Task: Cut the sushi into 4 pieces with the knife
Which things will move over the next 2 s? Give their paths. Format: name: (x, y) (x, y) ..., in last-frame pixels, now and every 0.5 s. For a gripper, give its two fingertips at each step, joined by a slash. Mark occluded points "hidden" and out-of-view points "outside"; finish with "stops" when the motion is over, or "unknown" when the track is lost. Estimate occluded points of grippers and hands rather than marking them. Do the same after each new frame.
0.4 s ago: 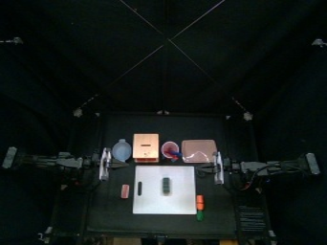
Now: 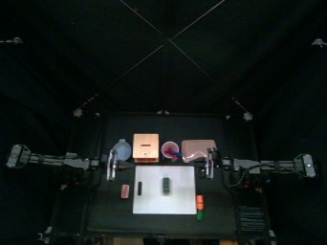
right gripper: (188, 164)/(188, 163) (176, 163)/(176, 161) (169, 162)/(171, 154) (168, 160)/(169, 153) (169, 159)/(170, 154)

